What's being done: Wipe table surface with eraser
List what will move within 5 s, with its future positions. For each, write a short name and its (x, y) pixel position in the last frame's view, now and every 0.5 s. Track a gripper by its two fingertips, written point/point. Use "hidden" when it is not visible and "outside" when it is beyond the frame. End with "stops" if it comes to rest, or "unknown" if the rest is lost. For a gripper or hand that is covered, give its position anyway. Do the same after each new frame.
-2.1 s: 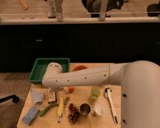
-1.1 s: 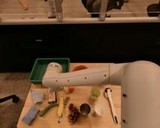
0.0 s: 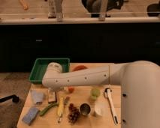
robot's right gripper: (66, 91)/(48, 94) (66, 91)/(48, 94) (66, 91)/(48, 94) (63, 92)/(45, 97) (59, 94)/(41, 98) (57, 94)/(39, 98) (57, 94)/(40, 98) (58, 93)/(41, 97) (59, 93)/(42, 97) (59, 94)/(43, 98) (57, 95)/(46, 98)

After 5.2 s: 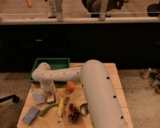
rectangular eraser with black base: (51, 98) (51, 97) (51, 97) (49, 97) (49, 97) (50, 96) (52, 95) (54, 94) (52, 93) (50, 98) (52, 98)
robot's right gripper: (55, 95)/(47, 97) (51, 96)/(50, 96) (51, 96)/(50, 96) (49, 96)/(48, 96) (49, 94)/(48, 95) (50, 94)/(49, 94) (51, 94)/(50, 95) (54, 94)/(53, 94) (54, 90)/(53, 90) (49, 97)/(48, 97) (52, 96)/(51, 96)

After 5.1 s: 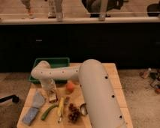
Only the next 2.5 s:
rectangular eraser with black base: (53, 97) (53, 95) (52, 96) (50, 100) (54, 97) (53, 96)
robot's right gripper: (53, 95)/(52, 95) (53, 93)/(52, 93) (52, 94)/(51, 94) (49, 98)/(48, 99) (53, 95)/(52, 96) (52, 94)/(51, 95)

